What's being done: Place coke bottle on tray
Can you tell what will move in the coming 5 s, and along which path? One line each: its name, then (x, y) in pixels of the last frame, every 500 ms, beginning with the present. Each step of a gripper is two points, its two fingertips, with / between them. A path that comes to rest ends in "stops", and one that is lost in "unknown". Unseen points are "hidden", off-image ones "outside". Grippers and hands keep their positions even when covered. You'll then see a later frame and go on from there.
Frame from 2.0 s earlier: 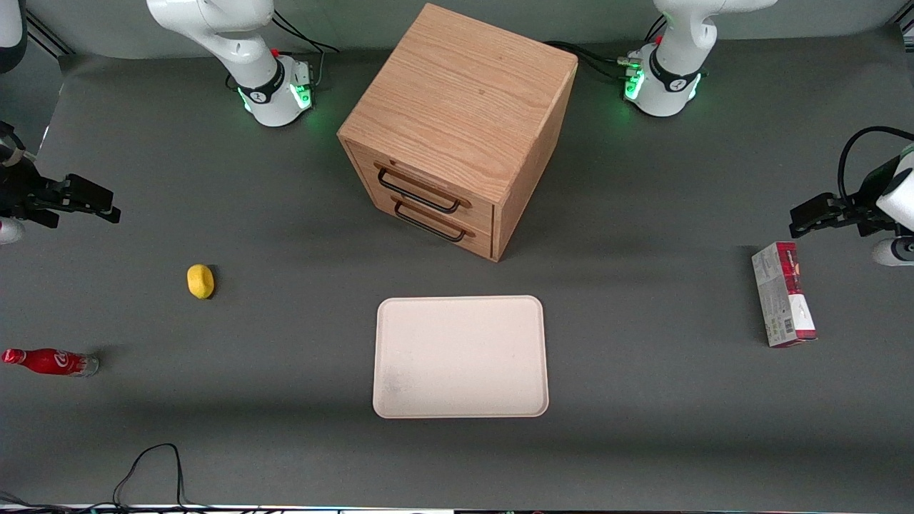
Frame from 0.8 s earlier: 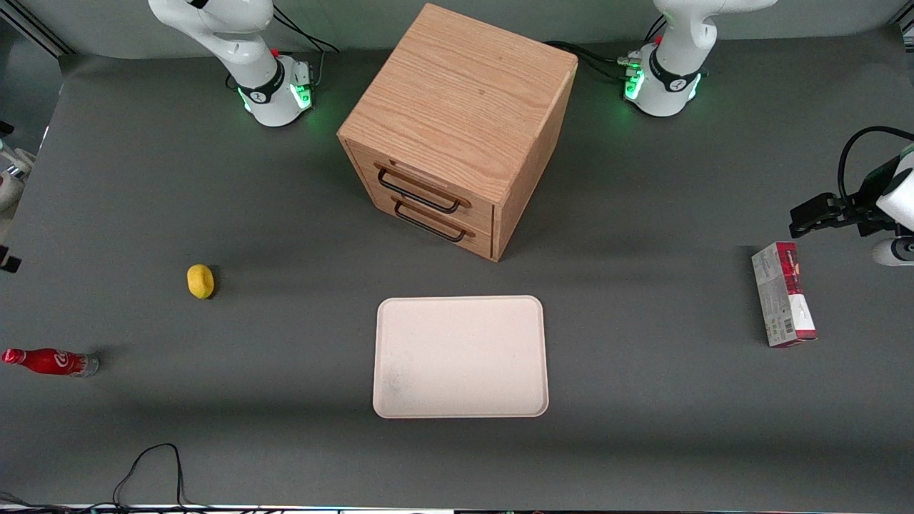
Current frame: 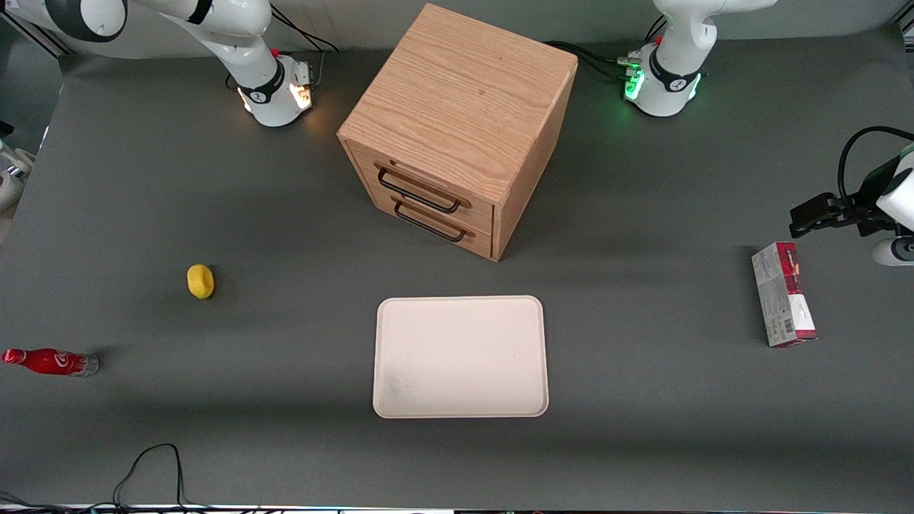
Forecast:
gripper: outside outside outside outside outside/(26, 353) outside/(37, 359) outside/(36, 356) outside/(42, 357) (18, 365)/(36, 361) (20, 365)/(35, 361) outside/(12, 340)

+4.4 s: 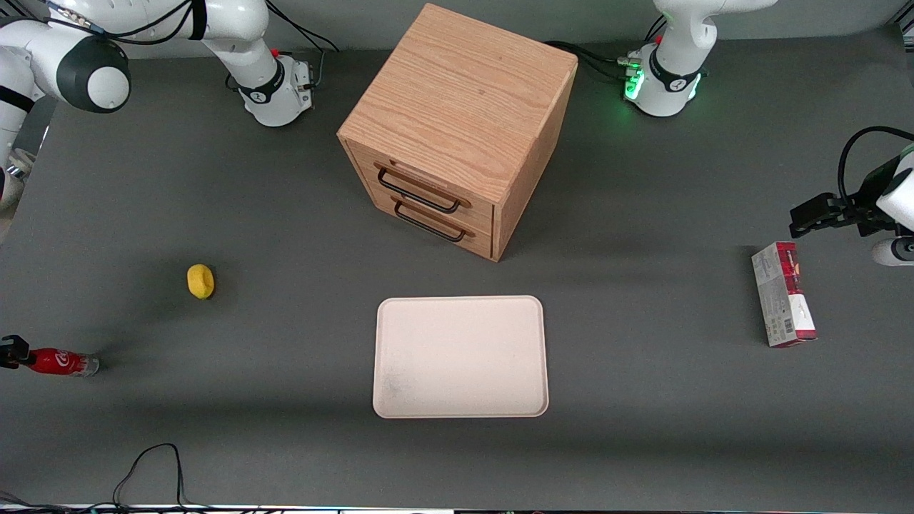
red coke bottle: (53, 363) hidden hidden hidden hidden (257, 263) (290, 278) (350, 306) (381, 345) (393, 369) (394, 374)
gripper: (19, 365)/(35, 361) (13, 352)/(28, 348) outside outside (1, 253)/(23, 244) (170, 247)/(191, 239) (313, 239)/(333, 230) (349, 285)/(368, 276) (357, 349)/(374, 342) (379, 370)/(394, 363) (383, 374)/(397, 367)

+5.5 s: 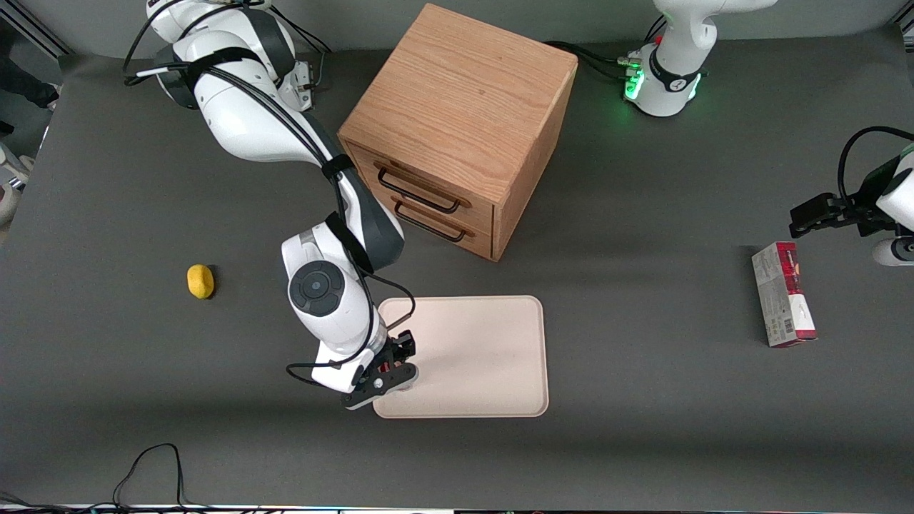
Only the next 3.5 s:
gripper: (376, 376)/(403, 364) (359, 362)/(405, 342) (296, 285)/(352, 265) (187, 240)/(249, 230) (82, 214)/(140, 215) (48, 220)/(103, 224) (55, 237)/(110, 239) (56, 241)/(111, 242)

